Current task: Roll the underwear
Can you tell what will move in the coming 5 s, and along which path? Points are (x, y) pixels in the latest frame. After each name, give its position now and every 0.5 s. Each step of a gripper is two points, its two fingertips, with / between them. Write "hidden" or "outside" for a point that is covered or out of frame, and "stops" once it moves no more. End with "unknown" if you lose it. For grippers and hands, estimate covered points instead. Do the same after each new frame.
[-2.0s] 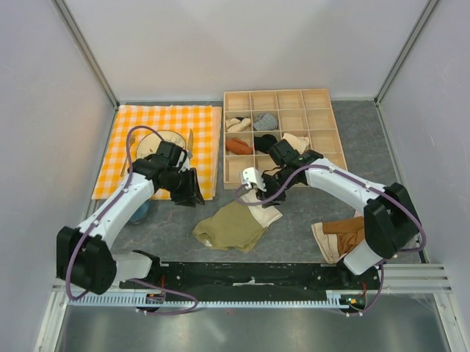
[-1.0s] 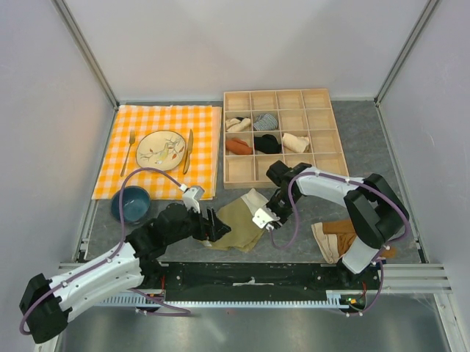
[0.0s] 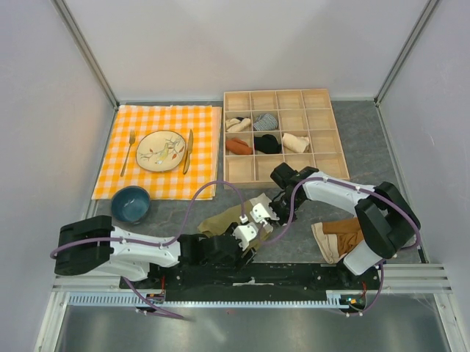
olive underwear with cream waistband: (238, 223) (240, 224) (244, 226) (246, 227) (246, 228) (244, 230) (243, 226) (244, 221) stops
robot's left gripper: (242, 243)/(253, 259) (240, 240)/(252, 255) (236, 237)/(249, 251) (239, 226)/(242, 227) (247, 232)/(249, 232) (240, 218)/(249, 221) (229, 224)/(238, 230) (229, 221)/(240, 228) (228, 222)/(238, 227) (226, 220)/(231, 222) (228, 217)/(233, 218)
robot's right gripper: (273, 227)/(273, 227) (274, 229)/(274, 229) (280, 236)/(278, 233) (278, 241)/(273, 234) (274, 242)/(272, 239) (268, 233)/(268, 233) (260, 216)/(260, 216) (255, 208)/(255, 208) (256, 206)/(256, 206) (256, 204)/(256, 204) (259, 196)/(260, 193)

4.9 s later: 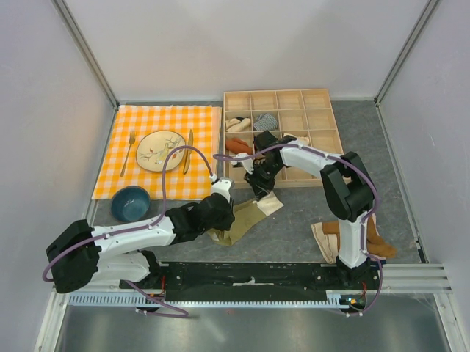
robot's left gripper: (229, 216)/(234, 218) (236, 216)/(239, 217) (238, 223)/(239, 223) (224, 226)/(225, 226) (217, 218)/(218, 218) (206, 209)/(218, 207) (200, 222)/(215, 218) (199, 228)/(216, 221) (205, 224)/(215, 221) (205, 210)/(207, 210) (204, 201)/(208, 201)
robot's right gripper: (257, 199)/(258, 197) (262, 192)/(262, 190) (267, 206)/(267, 205) (271, 212)/(270, 211) (272, 228)/(271, 225) (238, 211)/(238, 206) (237, 207)/(236, 200) (237, 210)/(236, 203) (247, 218)/(245, 212) (254, 229)/(250, 222) (252, 225)/(249, 218)

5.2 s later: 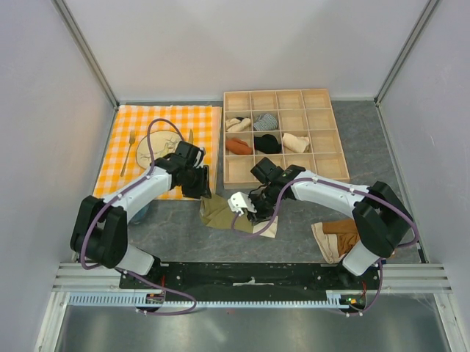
robot's left gripper: (201, 197)/(210, 196) (198, 200)/(207, 199) (197, 217)/(206, 214) (199, 217)/(207, 215) (200, 214)/(208, 212) (200, 214)/(206, 212) (201, 199)/(209, 196) (211, 210)/(215, 209) (215, 217)/(219, 215) (212, 216)/(217, 215) (207, 199)/(217, 195)
robot's right gripper: (252, 224)/(248, 217) (245, 219)/(244, 212) (233, 214)/(233, 209) (232, 210)/(232, 210) (230, 202)/(230, 202) (237, 200)/(237, 200) (238, 202)/(239, 199) (244, 205)/(244, 203) (260, 221)/(260, 219) (265, 223)/(264, 221) (257, 215)/(255, 210)

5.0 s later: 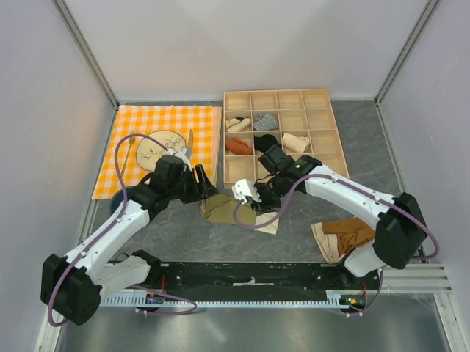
robot's left gripper: (204, 195)/(218, 192) (196, 200)/(214, 198) (200, 212)/(217, 210) (210, 223)/(226, 223) (212, 230)/(227, 224) (214, 226)/(229, 218) (211, 228)/(228, 221) stops
robot's right gripper: (256, 214)/(254, 207) (260, 223)/(247, 205) (262, 227)/(248, 208) (272, 232)/(257, 217) (277, 231)/(262, 219) (281, 231)/(265, 221) (280, 229)/(265, 216) stops

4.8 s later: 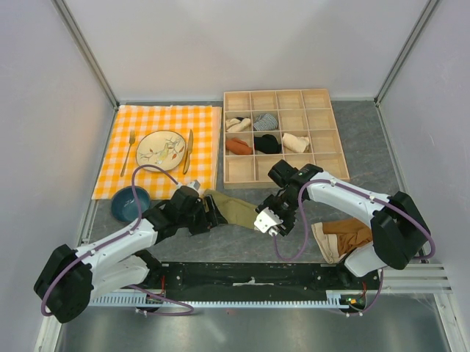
robot's left gripper: (210, 228)/(226, 222) (210, 230)/(226, 223) (211, 228)/(225, 219) (210, 222)/(222, 212) (210, 217)/(222, 209) (207, 218)/(221, 210) (202, 216)/(218, 212) (203, 207)/(218, 209) (212, 219)/(225, 222) (219, 229)/(232, 231) (217, 231)/(230, 233)
robot's right gripper: (277, 230)/(263, 217) (276, 229)/(262, 215) (275, 227)/(260, 214) (276, 229)/(262, 219) (281, 230)/(267, 222) (279, 230)/(269, 224) (271, 231)/(270, 230) (268, 252)/(267, 251) (262, 243)/(256, 235) (275, 248)/(262, 239) (272, 249)/(263, 243)

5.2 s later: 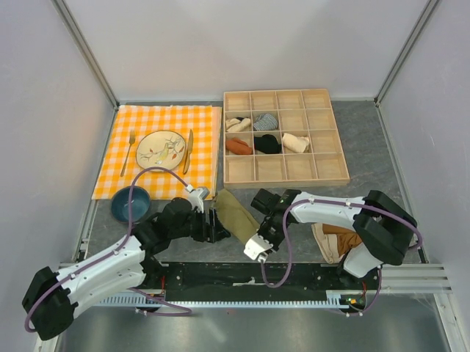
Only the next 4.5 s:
olive underwear with cream waistband: (239, 221) (239, 221) (239, 220) (238, 219) (237, 218) (236, 218) (236, 218) (233, 218) stops
robot's left gripper: (217, 232)/(230, 234) (224, 235)/(234, 242) (230, 246)/(241, 258) (244, 237)/(257, 253) (248, 235)/(260, 247) (249, 238)/(249, 238) (245, 238)/(245, 238) (241, 240)/(241, 240) (236, 242)/(236, 242) (235, 242)/(235, 242)
robot's right gripper: (268, 246)/(265, 243) (268, 243)/(268, 242) (265, 240)/(264, 240) (262, 237)/(262, 237) (262, 236)/(262, 236) (261, 237)/(260, 235) (258, 224)/(256, 218) (263, 228)/(258, 221) (257, 247)/(251, 241) (254, 245)/(247, 236)

